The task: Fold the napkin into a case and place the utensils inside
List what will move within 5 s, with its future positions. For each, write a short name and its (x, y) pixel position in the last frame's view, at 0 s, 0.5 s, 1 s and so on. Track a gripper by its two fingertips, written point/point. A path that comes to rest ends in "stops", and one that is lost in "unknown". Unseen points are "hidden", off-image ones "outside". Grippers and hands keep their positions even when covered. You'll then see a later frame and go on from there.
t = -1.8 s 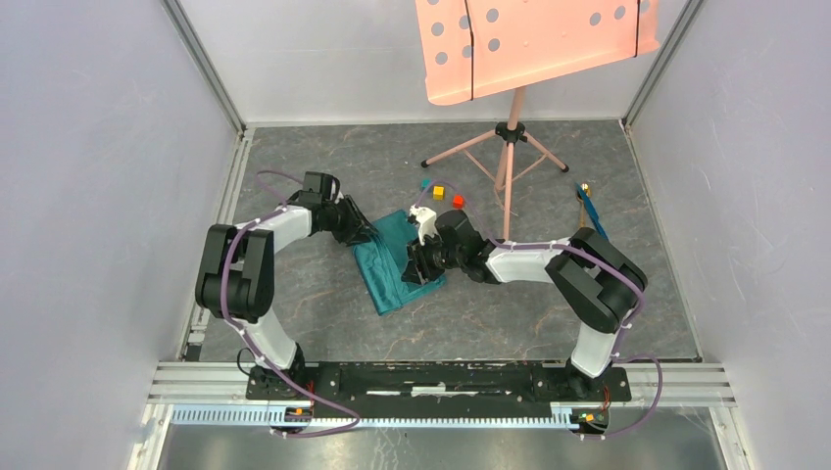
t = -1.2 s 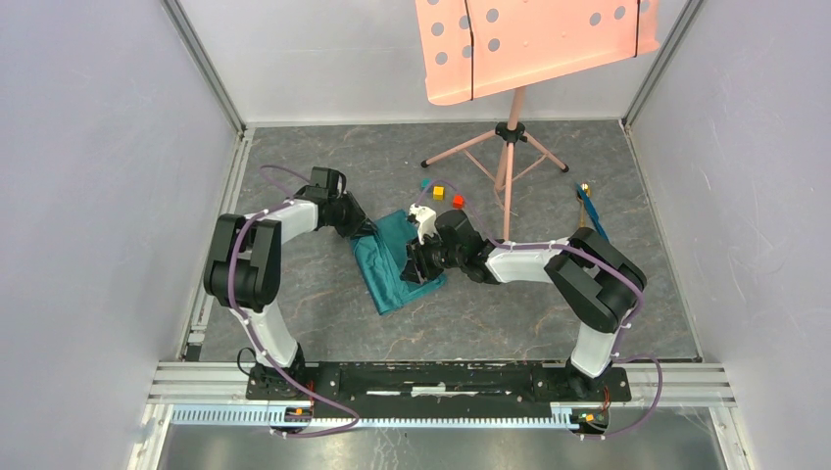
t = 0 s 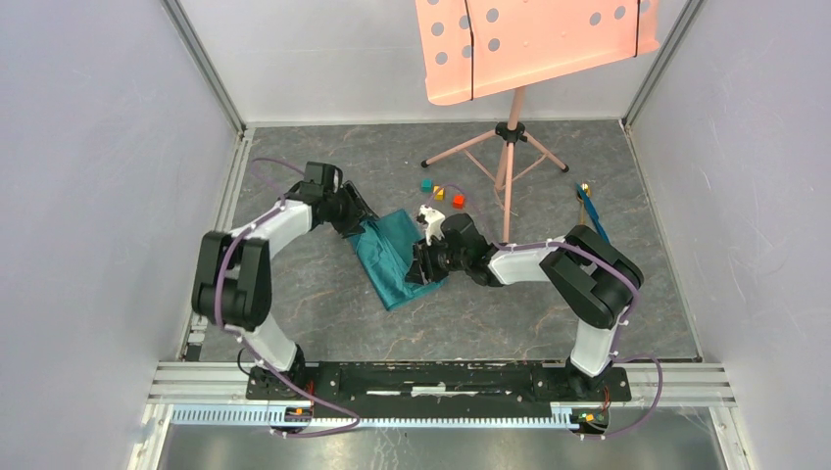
robot's left gripper: (366, 229)/(379, 219) (363, 288)/(376, 279) (372, 297)/(382, 291) (374, 301)/(384, 293) (375, 301)/(383, 295) (375, 302)/(383, 296) (372, 305)/(384, 296) (361, 276)/(378, 265) (386, 295)/(408, 289) (415, 301)/(434, 302) (415, 301)/(435, 303)
robot's right gripper: (406, 278)/(414, 273) (407, 279)/(410, 277) (406, 285)/(409, 283) (407, 278)/(413, 274) (404, 287)/(404, 287) (401, 294)/(409, 290) (408, 290)/(420, 282) (432, 273)/(442, 267) (419, 299)/(435, 290) (459, 289)/(485, 277) (466, 294)/(492, 283)

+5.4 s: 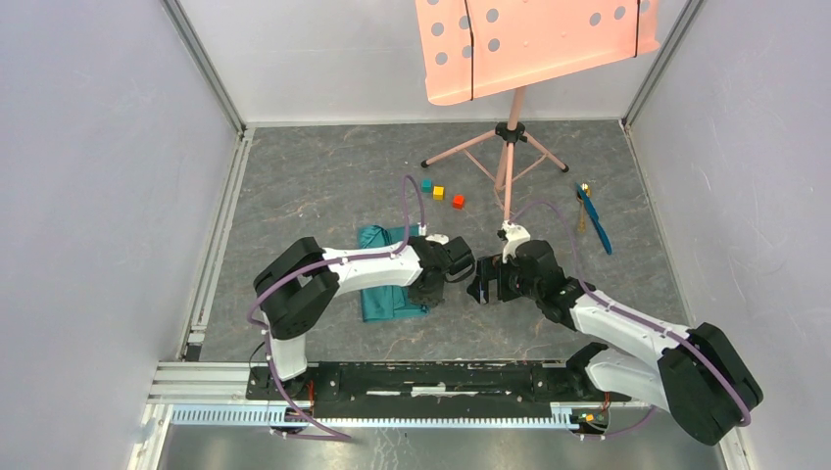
robot's left gripper: (423, 303)/(426, 303) (417, 299)/(417, 299) (417, 298)/(417, 298) (418, 297)/(418, 297) (418, 300)/(434, 301) (377, 254)/(377, 254) (380, 263)/(380, 263) (382, 259)/(382, 259) (380, 261)/(380, 261) (370, 268)/(376, 263) (350, 271)/(359, 262)
robot's right gripper: (468, 289)/(496, 281) (440, 270)/(464, 271) (413, 256)/(431, 261) (411, 257)/(421, 261) (415, 256)/(415, 256) (411, 250)/(411, 250) (405, 249)/(405, 249) (381, 258)/(381, 258) stops

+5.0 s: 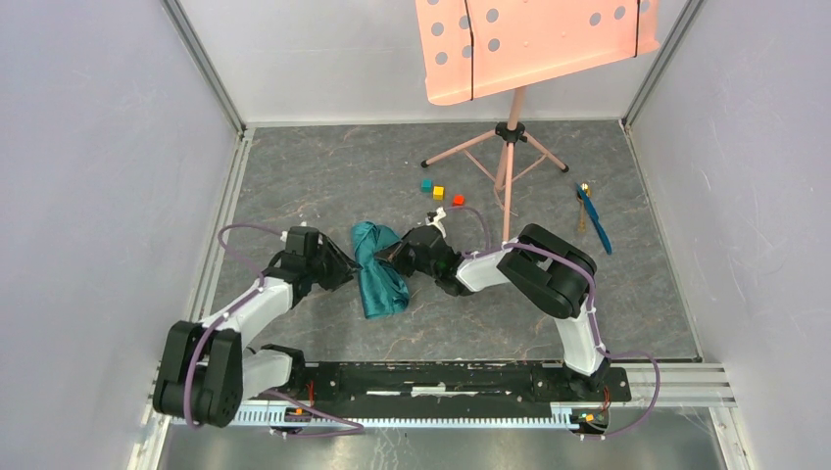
robot's left gripper: (353, 274)/(360, 267) (363, 273)/(363, 273) (365, 273)/(365, 273) (361, 277)/(363, 275) (348, 289)/(356, 282) (333, 288)/(348, 275) (327, 281)/(343, 266) (328, 280)/(345, 264) (326, 271)/(345, 256) (320, 253)/(344, 239) (333, 238)/(348, 231)
robot's right gripper: (376, 255)/(376, 255) (367, 248)/(367, 248) (361, 251)/(361, 251) (359, 254)/(359, 254) (353, 260)/(359, 262) (347, 261)/(363, 255) (361, 252)/(384, 243) (378, 239)/(394, 242) (374, 234)/(382, 236) (373, 228)/(373, 228) (366, 216)/(366, 216)

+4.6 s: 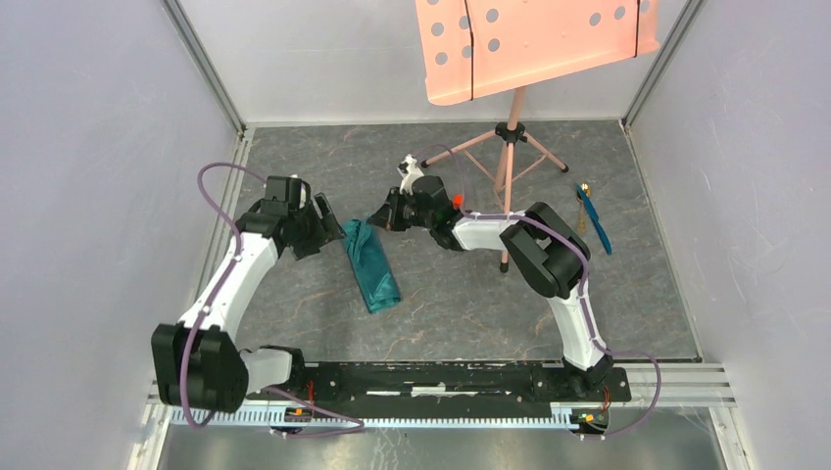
robot's left gripper: (320, 248)/(344, 235) (335, 232)/(346, 228) (351, 220)/(361, 220) (351, 219)/(358, 220) (350, 225)/(358, 226) (351, 226)/(351, 226) (348, 228)/(348, 228) (347, 231)/(347, 231) (347, 228)/(347, 228) (347, 230)/(347, 230) (337, 232)/(340, 232)
robot's right gripper: (369, 221)/(369, 221) (368, 221)/(368, 221) (367, 225)/(367, 225) (366, 223)/(366, 223) (366, 223)/(366, 223) (363, 223)/(363, 223) (356, 226)/(356, 226) (352, 229)/(352, 229) (349, 240)/(349, 240) (343, 241)/(344, 241) (340, 241)/(345, 241)

